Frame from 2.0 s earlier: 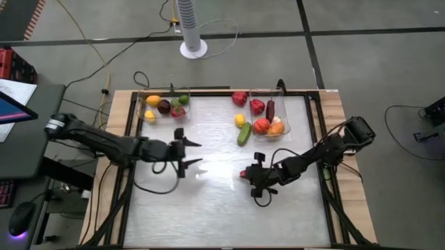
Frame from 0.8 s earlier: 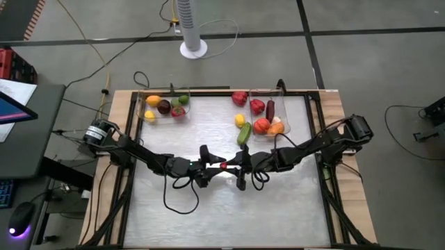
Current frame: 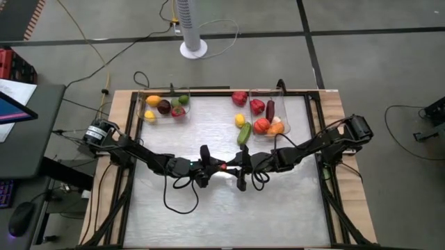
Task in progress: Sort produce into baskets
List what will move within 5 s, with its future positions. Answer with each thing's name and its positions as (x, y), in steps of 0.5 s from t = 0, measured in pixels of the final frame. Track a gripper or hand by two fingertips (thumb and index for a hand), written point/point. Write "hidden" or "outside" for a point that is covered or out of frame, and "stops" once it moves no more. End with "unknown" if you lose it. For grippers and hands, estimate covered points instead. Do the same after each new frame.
small red strawberry: (223, 167) (223, 166) (222, 165) (208, 140) hidden hidden hidden (174, 113) stops
robot's left gripper: (225, 163)/(225, 167) (225, 163)/(225, 167) (225, 162)/(225, 166) (210, 138)/(211, 142) (179, 105)/(183, 108) (175, 102)/(186, 111) (214, 123)/(219, 137) (244, 134)/(248, 146) (242, 130)/(247, 141) (241, 131)/(246, 141) (239, 133)/(245, 142)
robot's right gripper: (222, 171)/(223, 165) (222, 171)/(224, 163) (224, 170)/(227, 157) (234, 163)/(238, 151) (233, 165)/(238, 153) (233, 166)/(237, 154) (244, 155)/(249, 143) (253, 154)/(259, 142) (254, 155)/(260, 142) (254, 158)/(260, 145) (255, 161)/(260, 148)

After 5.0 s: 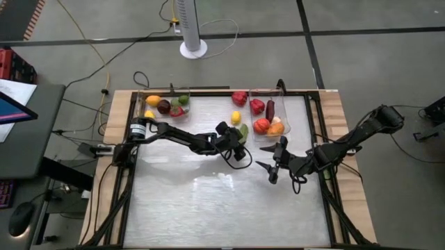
green cucumber: (243, 135) (241, 134) (240, 132) (241, 126) (252, 120) (262, 122) (263, 126) (264, 130) stops
robot's left gripper: (239, 133)/(245, 142) (234, 131)/(242, 143) (233, 132)/(237, 139) (229, 126)/(233, 132) (247, 119)/(250, 126) (253, 115)/(258, 128) (246, 110)/(252, 121) (239, 106)/(246, 116) (233, 105)/(240, 116) (239, 107)/(243, 120) (213, 108)/(217, 120)
robot's right gripper: (255, 161)/(260, 148) (255, 161)/(260, 148) (255, 161)/(260, 148) (255, 160)/(260, 147) (258, 154)/(265, 141) (260, 155)/(267, 142) (263, 155)/(271, 142) (263, 155)/(271, 142) (263, 155)/(271, 142) (263, 157)/(270, 144) (243, 147)/(249, 135)

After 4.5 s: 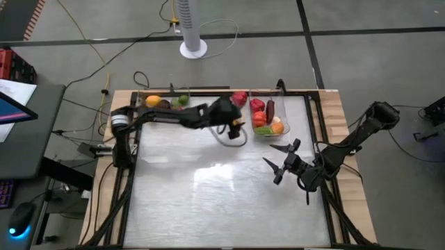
robot's left gripper: (239, 107)/(243, 120) (213, 108)/(217, 120) (193, 117)/(195, 130) (189, 122)/(191, 135) stops
robot's right gripper: (263, 157)/(270, 144) (243, 147)/(249, 135) (228, 127)/(233, 115) (235, 125)/(239, 115) (238, 127)/(239, 114) (241, 123)/(244, 111) (242, 126)/(243, 115) (242, 125)/(242, 113) (246, 124)/(247, 110) (247, 126)/(244, 110) (249, 126)/(247, 112)

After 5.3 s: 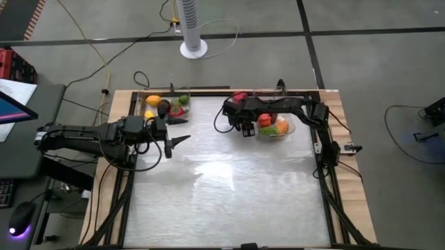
yellow lemon: hidden hidden (222, 129) (216, 133) (211, 137) (210, 137) (198, 129) (177, 112) (170, 103) hidden hidden
robot's left gripper: (188, 122)/(190, 135) (188, 122)/(190, 135) (190, 129)/(192, 141) (201, 131)/(204, 142) (211, 132)/(216, 144) (212, 133)/(216, 142) (203, 126)/(208, 134) (171, 108)/(180, 114) (167, 99)/(177, 106) (166, 95)/(179, 104) (170, 96)/(181, 107)
robot's right gripper: (246, 125)/(246, 114) (243, 123)/(243, 113) (222, 135)/(223, 124) (213, 140)/(215, 128) (209, 142)/(211, 130) (208, 145)/(209, 133) (213, 139)/(217, 123) (224, 129)/(229, 113) (229, 117)/(234, 100) (233, 109)/(239, 94) (234, 99)/(239, 85)

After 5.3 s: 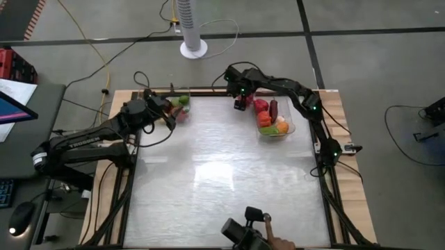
large red bell pepper: (245, 99) (242, 101) (238, 101) (255, 104) (273, 108) (277, 108) stops
hand on the right: (261, 242)/(267, 216) (261, 249)/(266, 226) (253, 249)/(260, 240) outside outside outside outside outside outside outside outside
robot's left gripper: (172, 94)/(183, 107) (172, 94)/(183, 107) (173, 95)/(182, 108) (172, 98)/(182, 111) (176, 97)/(185, 110) (173, 117)/(178, 130) (170, 125)/(174, 138) (173, 131)/(175, 145) stops
robot's right gripper: (239, 105)/(244, 91) (240, 108)/(244, 96) (236, 110)/(239, 98) (245, 115)/(250, 102) (264, 115)/(274, 102) (265, 116)/(274, 106) (269, 127)/(274, 115) (272, 128)/(276, 116) (269, 133)/(274, 122) (269, 139)/(275, 125) (269, 139)/(274, 125)

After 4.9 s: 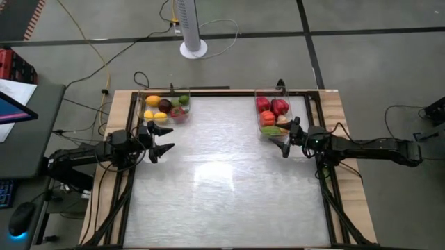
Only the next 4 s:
robot's right gripper: (269, 139)/(275, 125) (269, 139)/(274, 125) (276, 124)/(283, 111) (281, 126)/(287, 112) (278, 133)/(284, 119) stops

